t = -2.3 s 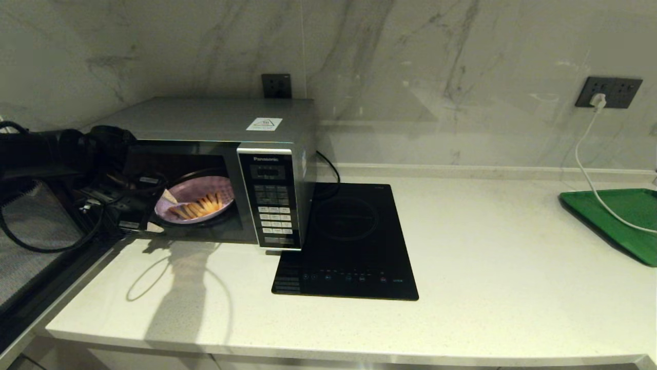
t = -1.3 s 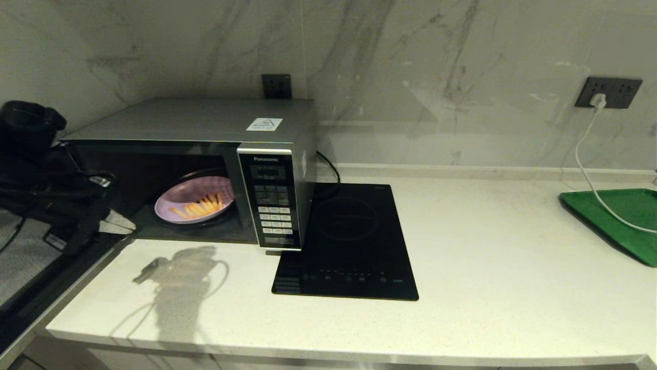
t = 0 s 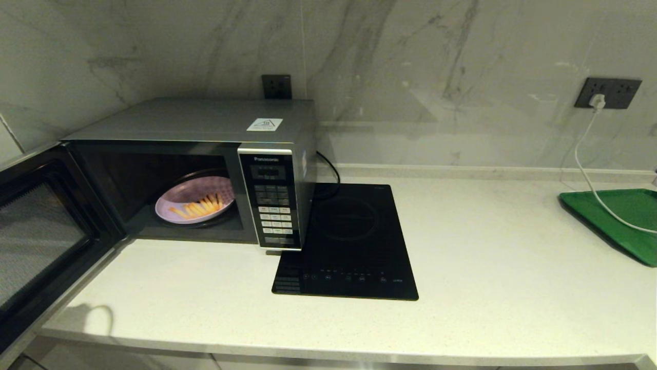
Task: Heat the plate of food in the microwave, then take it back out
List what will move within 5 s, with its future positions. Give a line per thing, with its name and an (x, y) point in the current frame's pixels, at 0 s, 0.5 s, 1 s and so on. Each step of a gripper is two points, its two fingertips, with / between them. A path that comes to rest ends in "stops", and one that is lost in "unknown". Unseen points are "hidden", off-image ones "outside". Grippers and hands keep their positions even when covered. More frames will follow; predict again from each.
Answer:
microwave door with dark window: (39, 245) (39, 245) (39, 245) (87, 230) (135, 215) (152, 205) (148, 216) (151, 216) (153, 206) (152, 198) (152, 197)
robot's left gripper: outside outside outside outside (78, 208)/(80, 207) (84, 211)/(86, 209) (141, 204)/(143, 202) (175, 189)/(177, 188) (204, 186)/(205, 185) (226, 172)/(227, 171) (221, 181)/(222, 180)

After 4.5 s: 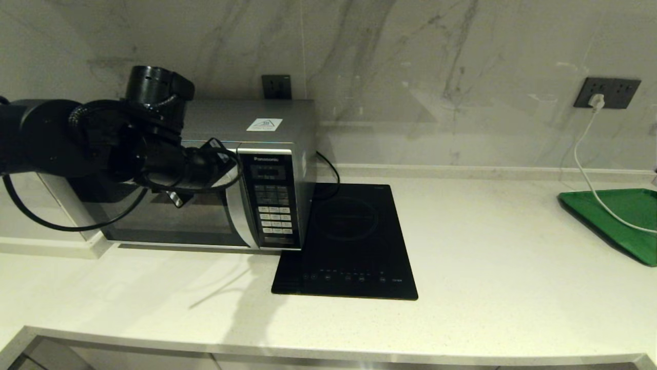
robot's left gripper: (227, 173)/(228, 172) (220, 182)/(221, 181) (222, 241)/(223, 241) (255, 256)/(257, 256) (280, 258)/(281, 258) (284, 250)/(285, 250) (285, 248)/(286, 248) (287, 244)/(288, 244) (286, 240)/(287, 240) (287, 239)/(288, 239) (282, 243)/(283, 243)

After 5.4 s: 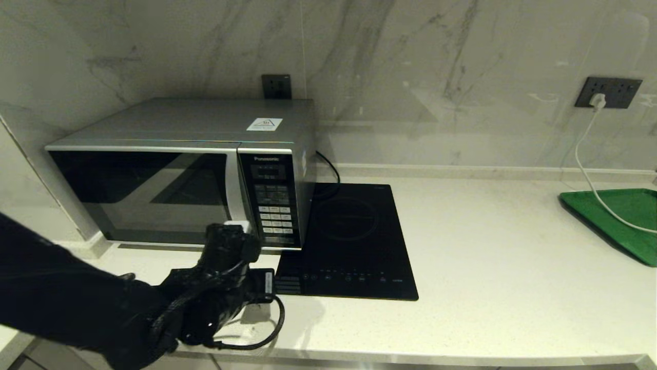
robot's left gripper: (257, 267)/(258, 267) (183, 269)/(185, 268) outside outside outside outside outside outside outside (109, 251)/(110, 251) (192, 221)/(193, 221)

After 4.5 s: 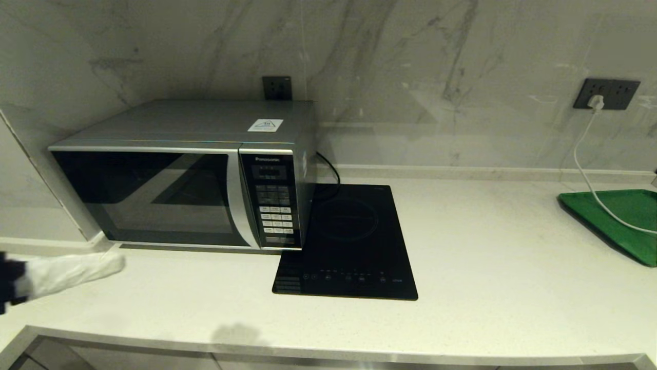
robot's left gripper: (123, 250)/(124, 250) (194, 220)/(194, 220) (204, 224)/(205, 224) (203, 207)/(204, 213) (220, 198)/(223, 212) (234, 201)/(237, 217) (243, 203)/(245, 221) (240, 208)/(241, 221) (222, 221)/(221, 224) (224, 205)/(229, 217) (240, 211)/(244, 224)

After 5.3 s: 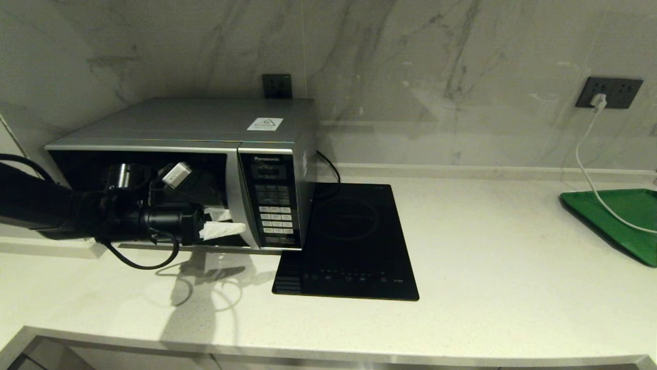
microwave door with dark window: (152, 197) (152, 197) (156, 203) (158, 208) (157, 209) stops
robot's left gripper: (246, 212)/(248, 226) (251, 213)/(251, 229) (244, 225)/(233, 224) (217, 228)/(212, 225) (151, 233)/(159, 229) (109, 231)/(117, 231) (132, 154)/(134, 154) (151, 106)/(153, 106) (201, 119)/(202, 119) (214, 143)/(215, 143) (209, 150)/(210, 150)

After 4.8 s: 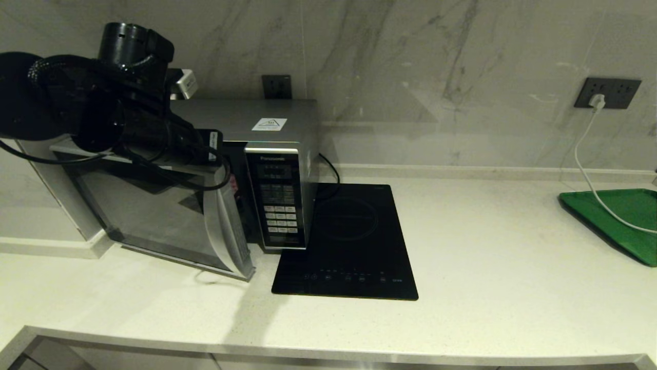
microwave door with dark window: (157, 210) (151, 218) (108, 246) (69, 254) (45, 253) stops
robot's left gripper: (214, 149)/(216, 149) (182, 157)/(183, 157) (102, 144)/(104, 144) (104, 150)/(106, 151) (150, 183)/(152, 183) (158, 205)/(164, 196) (161, 226)/(173, 192) (166, 235)/(179, 195) (172, 238)/(187, 197) (179, 245)/(195, 205) (183, 251)/(200, 211)

